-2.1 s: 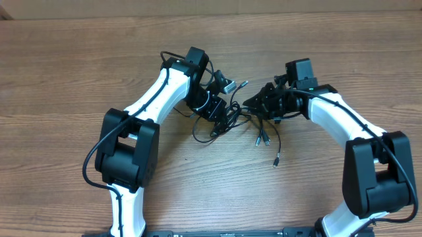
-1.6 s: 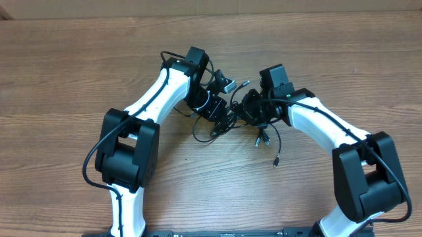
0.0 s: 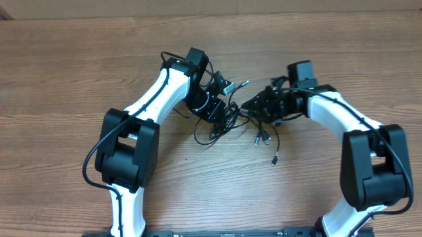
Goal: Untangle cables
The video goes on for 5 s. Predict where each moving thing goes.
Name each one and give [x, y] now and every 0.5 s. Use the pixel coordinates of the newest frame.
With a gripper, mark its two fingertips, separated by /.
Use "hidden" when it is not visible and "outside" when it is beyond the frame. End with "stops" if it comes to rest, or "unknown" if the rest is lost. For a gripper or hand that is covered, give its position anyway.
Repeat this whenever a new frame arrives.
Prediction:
robot's left gripper: [225, 121]/[225, 121] [224, 122]/[225, 122] [225, 123]/[225, 123] [225, 122]/[225, 123] [223, 122]/[224, 122] [223, 122]/[223, 122] [220, 121]/[226, 124] [218, 125]/[219, 125] [213, 125]/[213, 125] [208, 124]/[208, 124] [218, 126]/[218, 126]
robot's right gripper: [242, 108]/[246, 113] [228, 117]/[234, 123] [229, 117]/[233, 121] [226, 119]/[231, 123] [235, 115]/[238, 118] [233, 111]/[233, 111] [236, 105]/[236, 105] [237, 111]/[237, 111] [249, 104]/[249, 104] [251, 103]/[251, 103] [239, 103]/[243, 110]

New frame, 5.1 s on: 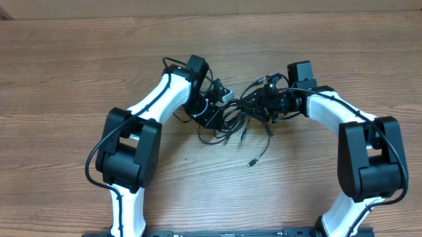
black cable bundle: [236, 119] [237, 120] [234, 121] [236, 121] [240, 123] [243, 125] [241, 127] [230, 98] [221, 89] [208, 109] [217, 121]
robot's left gripper: [220, 127]/[220, 127] [222, 128]/[222, 128] [219, 130]/[219, 130] [215, 131]/[216, 131] [206, 121]/[217, 127] [213, 118]/[224, 123] [235, 122]/[243, 128] [226, 92]/[226, 93] [213, 71]/[214, 72] [209, 94]/[210, 95] [224, 106]/[225, 106]
robot's right gripper: [238, 105]/[242, 110] [233, 110]/[236, 114] [235, 113]/[235, 113] [250, 106]/[250, 106] [254, 117]/[254, 117] [254, 117]/[254, 118] [254, 118]/[254, 118] [261, 121]/[269, 130] [278, 119]/[295, 130] [278, 94]/[301, 104] [278, 89]/[301, 99]

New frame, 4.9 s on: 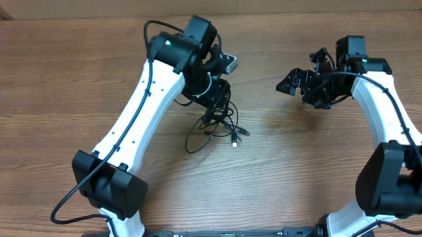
black cable bundle: [217, 120] [220, 124] [222, 122] [216, 118] [210, 113] [215, 112] [226, 113] [226, 113] [226, 113] [216, 109] [210, 106]
robot's left gripper: [222, 104]/[223, 104] [224, 104]/[225, 105] [227, 102]/[227, 102] [219, 94]/[220, 94] [209, 92]/[209, 93] [227, 98]/[227, 98] [230, 98]/[230, 98] [230, 98]/[230, 98] [230, 98]/[230, 98] [223, 95]/[223, 96] [206, 93]/[206, 93]
robot's right gripper: [279, 89]/[301, 99] [278, 89]/[301, 99] [278, 89]/[301, 99] [278, 89]/[301, 99] [278, 89]/[301, 99] [278, 89]/[301, 99] [278, 90]/[301, 100] [277, 109]/[299, 125] [287, 117]/[295, 123] [285, 121]/[298, 129] [261, 107]/[270, 112]

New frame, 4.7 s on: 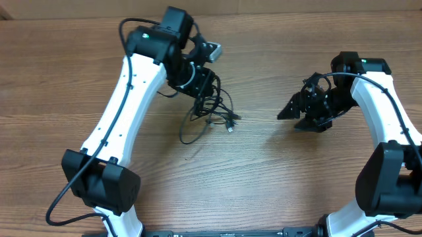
black cable bundle: [209, 107] [211, 104] [213, 102] [214, 102] [219, 101] [227, 106] [226, 106] [224, 110] [223, 108] [216, 99] [215, 92]
robot's left gripper: [212, 93]/[212, 93] [208, 90]/[208, 90] [215, 87]/[215, 87] [218, 87]/[218, 87] [218, 88]/[218, 88] [225, 93]/[225, 93] [225, 93]/[226, 93] [223, 97]/[223, 97] [224, 96]/[224, 96] [211, 83]/[211, 83] [210, 71]/[210, 71]
robot's right gripper: [279, 118]/[293, 127] [250, 98]/[255, 101] [234, 100]/[241, 106] [242, 90]/[253, 99] [263, 88]/[274, 103] [242, 89]/[254, 108] [233, 102]/[237, 108] [254, 105]/[254, 105] [267, 101]/[267, 101] [282, 101]/[295, 110] [268, 107]/[280, 111]

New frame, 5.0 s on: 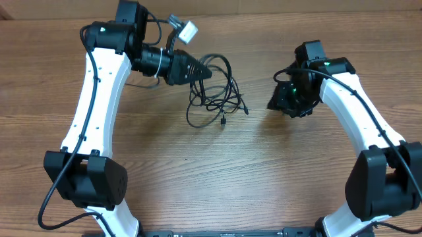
black cable bundle: [215, 92] [206, 83] [217, 90] [216, 93] [210, 93] [198, 91] [194, 88] [205, 89] [208, 90] [211, 92] [214, 95]
robot's left gripper: [210, 71]/[210, 71] [200, 62]/[200, 62] [211, 67]/[211, 67] [211, 67]/[211, 67] [206, 67]/[206, 67] [179, 61]/[179, 61] [166, 54]/[166, 54] [193, 62]/[193, 62] [189, 60]/[190, 60] [205, 64]/[205, 64] [214, 68]/[216, 68]
robot's right gripper: [268, 107]/[280, 111] [242, 113]/[252, 105] [211, 119]/[220, 108] [202, 122]/[211, 117] [203, 144]/[203, 144] [224, 153]/[224, 153] [227, 155]/[227, 155] [216, 149]/[216, 149] [224, 152]/[224, 152] [225, 153]/[225, 153] [234, 159]/[234, 159]

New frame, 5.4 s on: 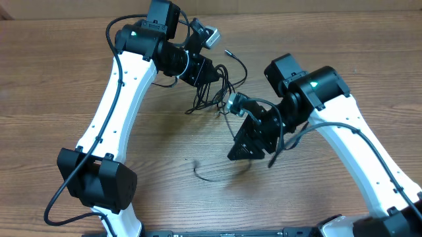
black cable bundle: [217, 98] [212, 111] [202, 133] stops
robot's left gripper: [217, 77]/[217, 77] [209, 76]/[222, 84] [186, 85]/[213, 94] [169, 116]/[199, 117] [167, 135]/[195, 131] [182, 154]/[182, 154] [186, 153]/[186, 153] [187, 152]/[187, 152] stops
robot's right gripper: [231, 155]/[235, 141] [233, 128]/[258, 115] [247, 116]/[278, 110] [252, 111]/[285, 110] stops

